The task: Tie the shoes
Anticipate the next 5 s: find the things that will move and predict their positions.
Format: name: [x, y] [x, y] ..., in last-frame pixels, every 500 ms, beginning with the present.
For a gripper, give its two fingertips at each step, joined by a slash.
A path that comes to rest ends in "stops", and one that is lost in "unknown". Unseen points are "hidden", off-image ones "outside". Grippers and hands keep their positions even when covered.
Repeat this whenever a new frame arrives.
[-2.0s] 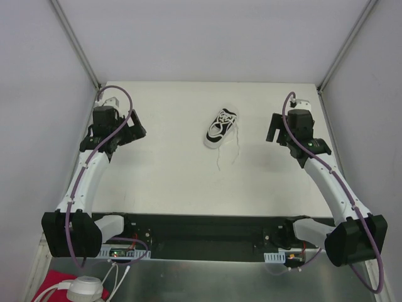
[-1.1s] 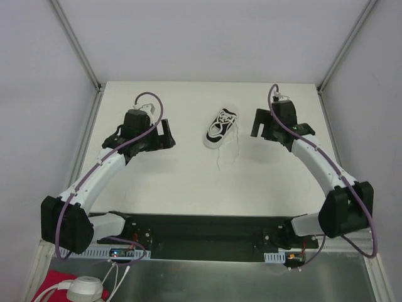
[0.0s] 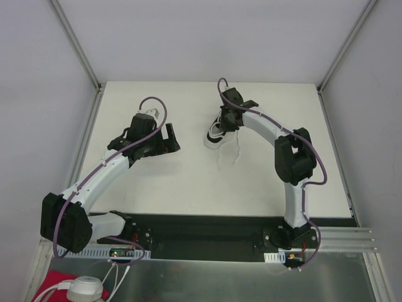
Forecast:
black sneaker with white laces: [221, 126] [222, 128] [219, 129] [214, 138] [210, 144] [207, 146] [205, 148] stops
robot's left gripper: [159, 151]/[179, 148] [159, 149]/[179, 146] [159, 150]/[179, 146] [158, 154]/[179, 150] [161, 147]/[182, 143] [172, 137]/[191, 133] [190, 130]/[204, 128] [199, 135]/[211, 135] [202, 133]/[207, 133] [202, 133]/[202, 133] [195, 134]/[196, 134]
robot's right gripper: [223, 131]/[225, 131] [223, 134]/[230, 134] [221, 132]/[223, 132] [224, 134]/[224, 134] [210, 151]/[211, 150] [210, 140]/[227, 139] [232, 143]/[250, 145] [232, 143]/[250, 146] [232, 143]/[250, 146] [229, 146]/[247, 147] [219, 141]/[232, 140]

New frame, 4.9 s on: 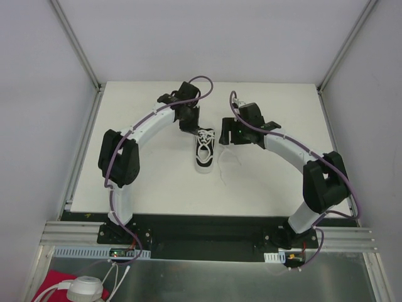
black sneaker with white laces: [205, 148] [193, 152] [193, 152] [192, 153] [194, 152] [198, 150] [203, 148] stops
robot's left gripper: [197, 134]/[197, 134] [191, 135]/[191, 135] [192, 135]/[192, 135] [193, 135]/[194, 135] [180, 139]/[194, 136] [161, 161]/[168, 157] [183, 139]/[190, 136] [160, 126]/[173, 123] [180, 130]/[194, 132] [186, 121]/[199, 124] [192, 120]/[203, 122]
robot's right gripper: [220, 142]/[234, 141] [217, 143]/[229, 142] [220, 147]/[232, 145] [230, 151]/[234, 150] [232, 150]/[232, 150] [226, 125]/[226, 125] [223, 108]/[223, 108] [215, 113]/[215, 113] [210, 107]/[210, 107] stops

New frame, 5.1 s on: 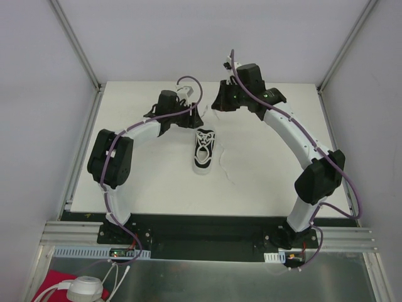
robot's right gripper: [213, 107]/[213, 107] [211, 108]/[217, 108] [229, 126]/[248, 127] [218, 148]/[227, 147] [217, 152]/[222, 151] [217, 149]/[217, 149] [213, 120]/[213, 120] [214, 127]/[228, 127] [221, 146]/[232, 145] [219, 154]/[226, 154] [228, 151]/[228, 151]

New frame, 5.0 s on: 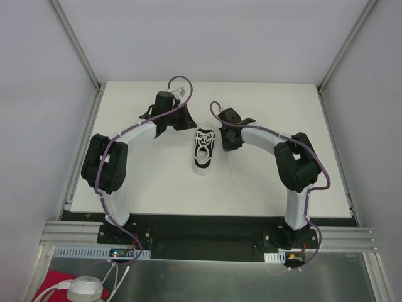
robot's left gripper: [197, 126]/[197, 126] [197, 126]/[197, 126] [197, 126]/[197, 126] [197, 126]/[197, 126] [197, 125]/[197, 125] [197, 125]/[197, 125] [197, 121]/[197, 121] [199, 117]/[200, 117] [201, 117]/[201, 117] [202, 117]/[204, 117] [195, 119]/[210, 117]
robot's right gripper: [228, 150]/[228, 150] [228, 140]/[236, 139] [221, 139]/[228, 144] [218, 136]/[222, 143] [222, 138]/[224, 142] [222, 133]/[222, 133] [210, 122]/[210, 122] [202, 125]/[202, 125] [198, 128]/[198, 128] [196, 130]/[196, 130] [195, 132]/[195, 132]

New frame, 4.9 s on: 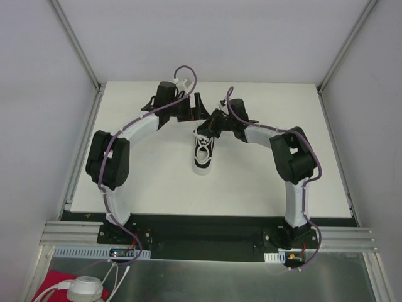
robot's left gripper: [196, 118]/[211, 117] [180, 117]/[193, 114] [181, 132]/[191, 126] [185, 133]/[192, 127] [193, 128]/[196, 125] [194, 125]/[194, 125] stops
robot's right gripper: [195, 131]/[195, 131] [198, 132]/[198, 132] [196, 129]/[196, 129] [194, 128]/[194, 128] [193, 129]/[193, 129] [194, 129]/[194, 129] [195, 128]/[195, 130] [200, 126]/[202, 129] [198, 117]/[201, 123] [195, 119]/[197, 124] [198, 124]/[201, 129]

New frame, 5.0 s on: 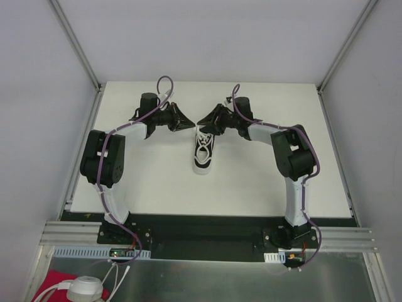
robot's right gripper: [198, 124]/[201, 129] [198, 122]/[198, 122] [209, 119]/[209, 119] [210, 117]/[210, 117] [211, 124]/[214, 126] [210, 134]/[215, 135] [206, 128]/[213, 129] [198, 120]/[204, 120] [196, 131]/[202, 130] [194, 130]/[201, 128] [190, 126]/[196, 125]

